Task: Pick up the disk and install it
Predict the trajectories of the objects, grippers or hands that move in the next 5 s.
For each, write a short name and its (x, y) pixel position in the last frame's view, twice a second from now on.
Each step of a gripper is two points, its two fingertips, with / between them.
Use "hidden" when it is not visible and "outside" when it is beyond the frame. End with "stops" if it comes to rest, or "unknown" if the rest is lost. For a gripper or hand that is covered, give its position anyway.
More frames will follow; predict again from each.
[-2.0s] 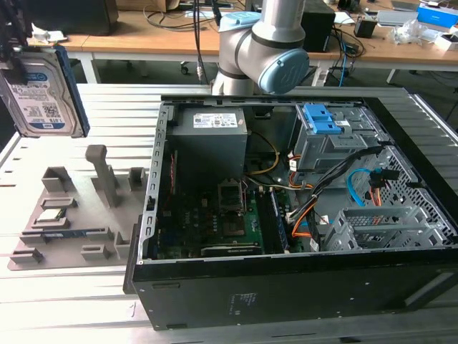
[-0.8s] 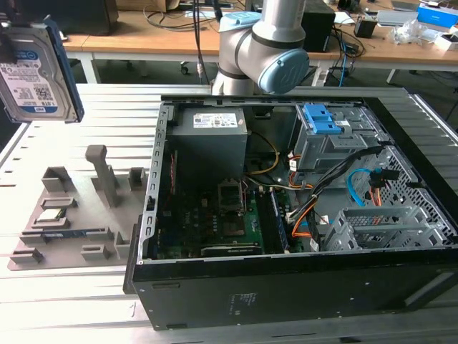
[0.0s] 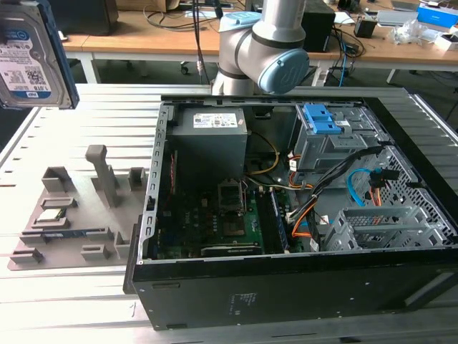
hard disk in blue caddy: (29, 55) (26, 44) (22, 34) (20, 26) (19, 19) (18, 15) (17, 13) hidden hidden hidden hidden

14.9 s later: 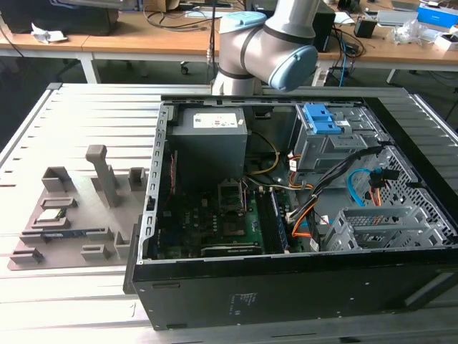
hard disk in blue caddy: (99, 3) (113, 6) (129, 10) (148, 15) (170, 19) (191, 22) (211, 26) (232, 30) (259, 37) (276, 41) (279, 43)
gripper: outside outside outside outside outside outside outside outside/(223, 4) (242, 8)/(244, 15) (267, 21)/(270, 28) (267, 21)/(270, 28)

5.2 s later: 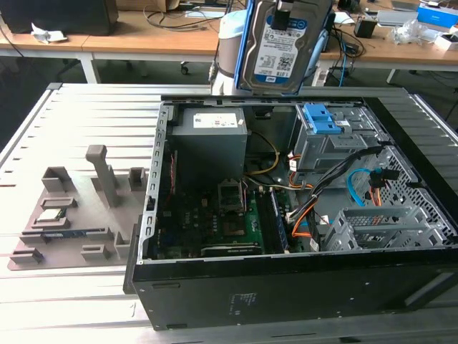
hard disk in blue caddy: (280, 44) (281, 46) (282, 48) (283, 50) (285, 54) (287, 59) (289, 66) (291, 71) (294, 77) (296, 82) (298, 88)
gripper: (268, 22)/(271, 29) (269, 24)/(272, 32) (269, 27)/(272, 34) (270, 30)/(273, 37) (271, 32)/(274, 40) (273, 39)/(276, 47) (275, 44)/(279, 53) (278, 51)/(281, 61) (280, 57)/(284, 67) (282, 62)/(286, 73) (283, 68)/(288, 79)

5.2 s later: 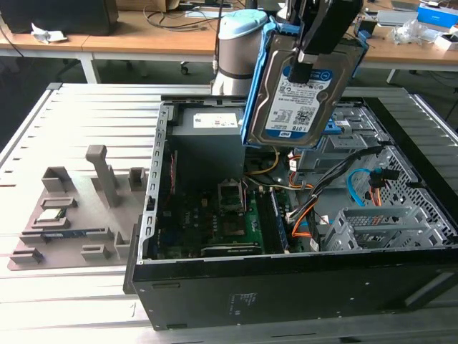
hard disk in blue caddy: (299, 90) (301, 96) (303, 101) (305, 106) (308, 112) (310, 118) (313, 123) (316, 129) (318, 136) (321, 143) (322, 145)
gripper: (284, 70)/(288, 82) (286, 75)/(290, 87) (288, 81)/(293, 94) (289, 87)/(295, 100) (291, 92)/(297, 106) (293, 97)/(299, 112) (295, 101)/(300, 116) (297, 108)/(303, 124) (300, 117)/(307, 134) (303, 124)/(310, 142) (303, 124)/(310, 142)

